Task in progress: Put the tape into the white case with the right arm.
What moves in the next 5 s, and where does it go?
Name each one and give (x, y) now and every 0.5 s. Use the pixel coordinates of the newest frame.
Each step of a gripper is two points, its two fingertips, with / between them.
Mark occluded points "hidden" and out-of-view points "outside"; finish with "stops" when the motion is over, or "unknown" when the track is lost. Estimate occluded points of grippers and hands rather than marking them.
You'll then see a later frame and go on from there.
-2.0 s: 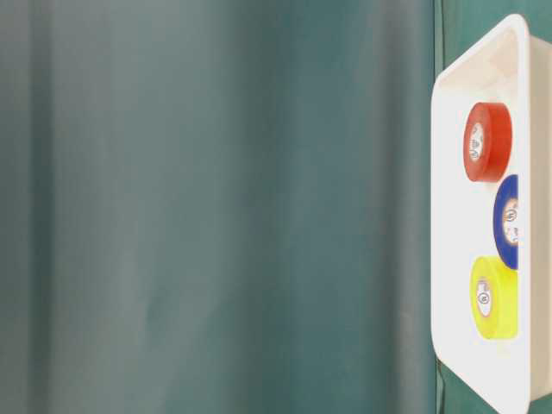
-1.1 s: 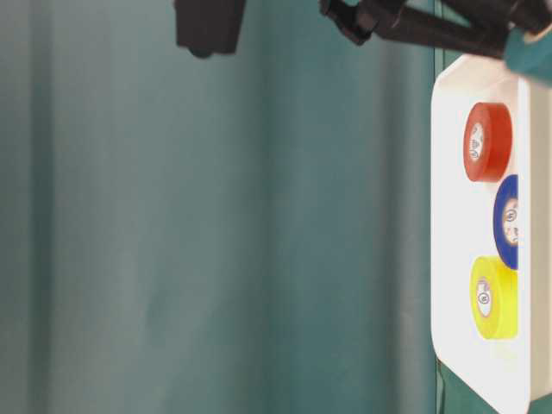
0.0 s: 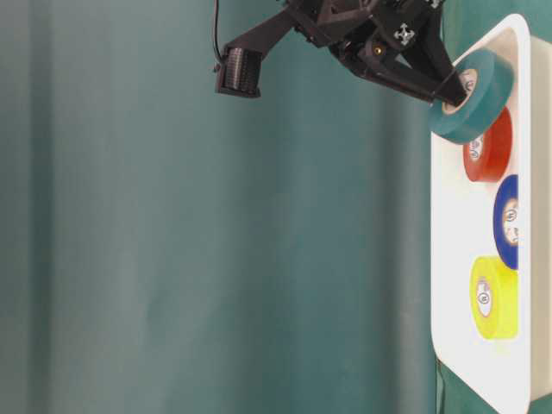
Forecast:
teal tape roll: (471, 96) (516, 110) (518, 113) stops
robot's right gripper: (457, 99)/(453, 98) (466, 101)/(446, 95) (461, 33)/(441, 33) outside outside outside outside outside outside outside outside

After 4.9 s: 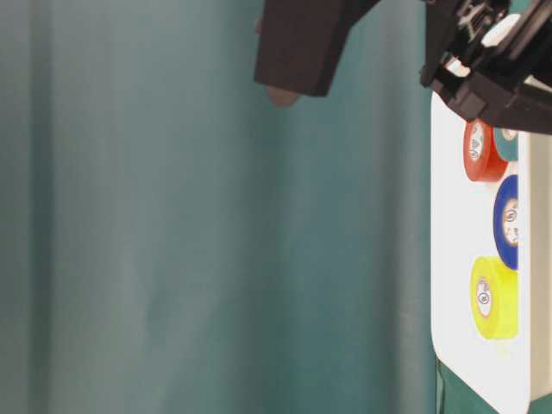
robot's right gripper: outside outside outside outside outside outside outside outside (508, 342)/(500, 339) (472, 315)/(466, 312) (481, 312)/(475, 308)

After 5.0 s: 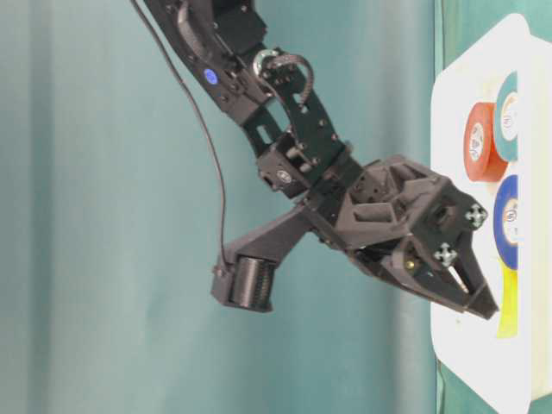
white tape roll: (471, 304) (487, 313) (502, 322) stops
robot's right gripper: (481, 311)/(475, 308) (495, 327)/(459, 306) (491, 247)/(455, 236) (487, 63)/(451, 78) outside outside outside outside outside outside outside

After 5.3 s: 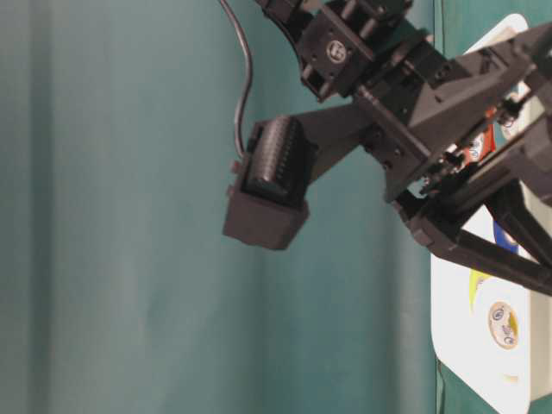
black tape roll: hidden hidden hidden hidden hidden (508, 258) (463, 232) (437, 219) (464, 208) (473, 217) (474, 218)
robot's right gripper: outside outside outside outside outside (536, 253)/(527, 253) (453, 236)/(448, 234) (435, 222)/(432, 219) (433, 224)/(424, 216) (462, 177)/(434, 160) (447, 21)/(419, 23)

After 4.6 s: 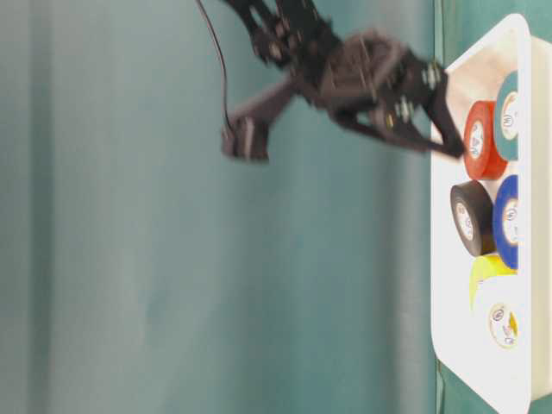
robot's right gripper: (458, 153)/(430, 139) outside/(420, 4) outside outside outside outside outside outside outside outside outside

